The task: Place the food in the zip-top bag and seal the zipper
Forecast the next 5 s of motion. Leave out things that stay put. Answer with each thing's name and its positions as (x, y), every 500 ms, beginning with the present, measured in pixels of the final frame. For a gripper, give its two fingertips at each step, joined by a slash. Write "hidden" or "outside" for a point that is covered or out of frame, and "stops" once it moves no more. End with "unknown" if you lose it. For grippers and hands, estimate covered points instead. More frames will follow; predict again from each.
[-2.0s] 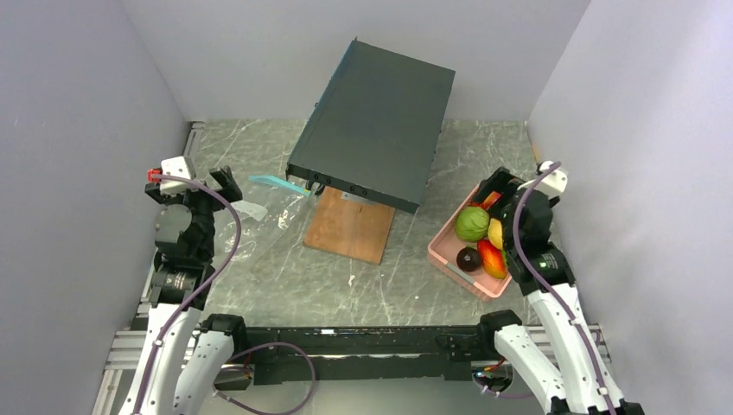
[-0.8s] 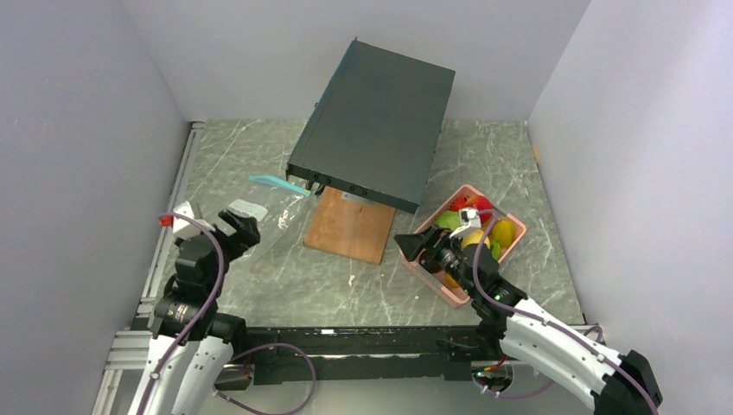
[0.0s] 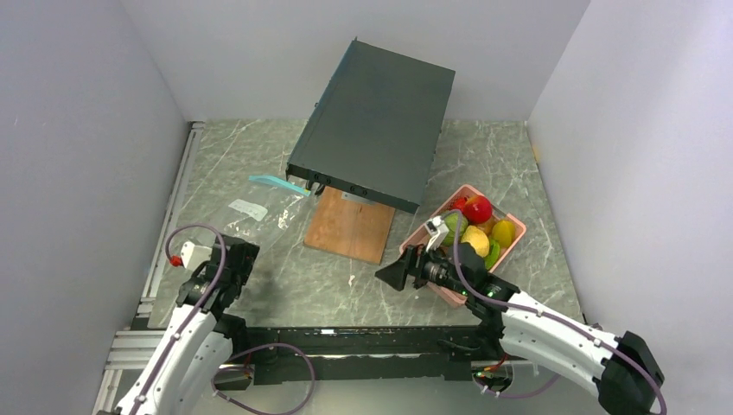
clear zip-top bag with blue zipper: (257, 216) (270, 220) (298, 231) (308, 240) (302, 244) (300, 246) (302, 248) (309, 263) (335, 268) (350, 275) (321, 287)
robot's left gripper: (238, 278)/(251, 248) (249, 262)/(249, 262) (282, 261)/(282, 261) (280, 263)/(280, 263) (273, 273)/(273, 273) (272, 275)/(272, 275) (273, 278)/(274, 278) (255, 275)/(282, 272) (263, 269)/(287, 265) (282, 262)/(300, 257) (269, 262)/(280, 244)
robot's right gripper: (376, 273)/(395, 266) (360, 283)/(378, 276) (361, 273)/(379, 269) (364, 266)/(384, 266) (352, 255)/(372, 267) (339, 260)/(357, 277) (328, 255)/(329, 257) (335, 265)/(335, 265) (359, 267)/(359, 268) (377, 271)/(377, 271) (339, 280)/(339, 279)

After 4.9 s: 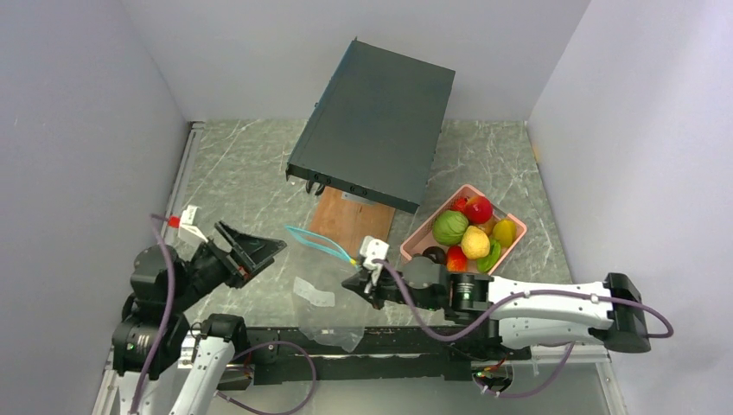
clear zip-top bag with blue zipper: (324, 291) (299, 256) (290, 268) (291, 275) (287, 281) (283, 286) (273, 284) (259, 277) (249, 268) (245, 263) (261, 267)
robot's left gripper: (271, 258)/(283, 243) (264, 276)/(269, 248) (268, 269)/(271, 250) (272, 273)/(276, 254) (262, 276)/(264, 249) (263, 275)/(265, 256) (246, 263)/(253, 246) (240, 245)/(240, 245) (239, 241)/(239, 241) (250, 245)/(250, 245) (259, 255)/(262, 253)
robot's right gripper: (343, 282)/(343, 282) (322, 260)/(322, 260) (316, 258)/(316, 257) (315, 259)/(315, 259) (308, 268)/(308, 268) (303, 276)/(303, 275) (300, 270)/(300, 270) (291, 282)/(291, 282) (288, 308)/(306, 282) (248, 294)/(277, 266) (283, 285)/(283, 284)

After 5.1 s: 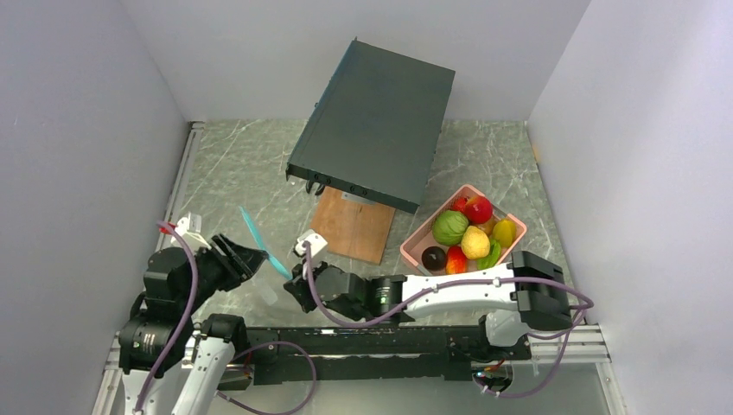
clear zip-top bag with blue zipper: (263, 268) (269, 268) (272, 268) (273, 268) (275, 269) (275, 269) (257, 262) (240, 258) (268, 269) stops
robot's left gripper: (253, 258)/(265, 253) (239, 257)/(259, 250) (249, 251)/(266, 245) (254, 251)/(270, 245) (257, 251)/(269, 247) (267, 250)/(276, 247) (248, 234)/(248, 234) (269, 258)/(269, 258) (291, 258)/(291, 258) (290, 259)/(290, 259) (285, 261)/(285, 261)
robot's right gripper: (285, 285)/(285, 284) (277, 284)/(278, 284) (277, 285)/(277, 285) (277, 286)/(277, 285) (276, 286)/(277, 286) (276, 287)/(276, 287) (267, 299)/(289, 276) (295, 270)/(321, 257) (300, 269)/(323, 263) (289, 259)/(311, 255) (297, 261)/(303, 260)

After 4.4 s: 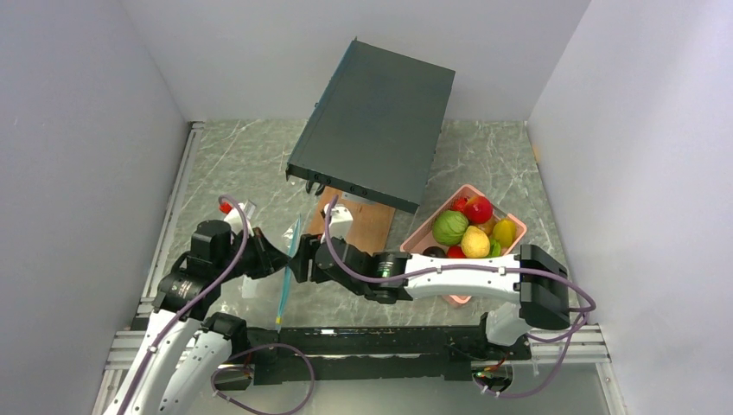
clear zip-top bag with blue zipper: (268, 269) (265, 273) (263, 277) (254, 273) (247, 266) (258, 255) (269, 246) stops
robot's left gripper: (290, 259)/(290, 259) (287, 262)/(287, 262) (272, 264)/(280, 262) (256, 260)/(270, 259) (260, 259)/(260, 259) (263, 248)/(263, 248) (274, 238)/(274, 238) stops
robot's right gripper: (290, 262)/(312, 258) (295, 260)/(306, 258) (287, 261)/(287, 261) (274, 254)/(274, 254) (284, 254)/(284, 254) (320, 254)/(321, 254) (330, 256)/(352, 246) (387, 267)/(409, 264) (451, 232)/(471, 244) (475, 230)/(498, 250) (463, 234)/(489, 254)

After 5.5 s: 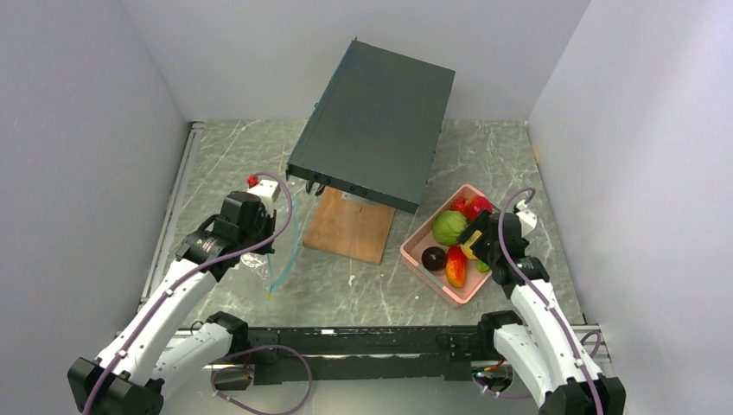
clear zip-top bag with blue zipper: (270, 248) (270, 248) (270, 248) (270, 248) (271, 250) (272, 254) (273, 257) (272, 261) (265, 265) stops
yellow pear: (473, 244) (473, 244) (473, 244) (457, 239) (410, 244) (352, 251) (302, 254) (293, 237) (292, 245) (290, 251) (281, 246)
robot's right gripper: (464, 233)/(490, 253) (466, 227)/(491, 247) (471, 238)/(485, 250) (456, 230)/(472, 242) (407, 262)/(419, 260) (322, 304)/(338, 285) (295, 262)/(318, 250) (286, 245)/(308, 246) (287, 253)/(309, 252) (285, 264)/(307, 259) (277, 238)/(306, 236)

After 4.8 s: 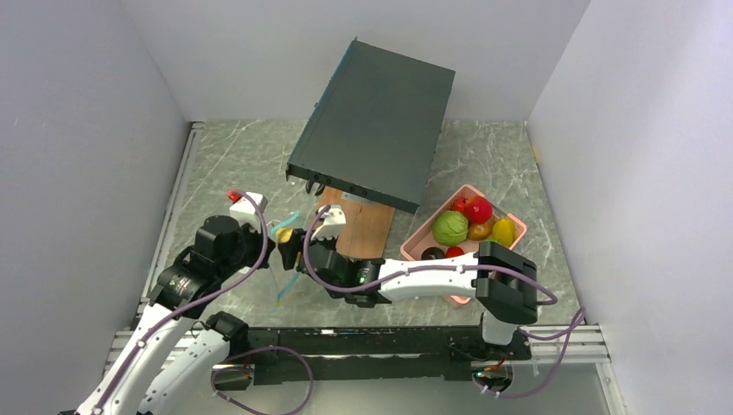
yellow pear: (287, 238) (267, 263) (256, 277) stops
dark purple round fruit: (433, 259) (433, 259) (433, 259) hidden hidden (433, 259) (430, 253) (427, 245) (394, 263) (336, 280) (293, 262)
robot's right gripper: (283, 246)/(306, 243) (277, 241)/(311, 237) (319, 244)/(351, 234) (395, 264)/(424, 261) (445, 237)/(470, 252) (426, 247)/(449, 259) (424, 256)/(446, 267) (434, 241)/(451, 250) (391, 263)/(405, 260) (324, 297)/(340, 282) (282, 275)/(301, 260)

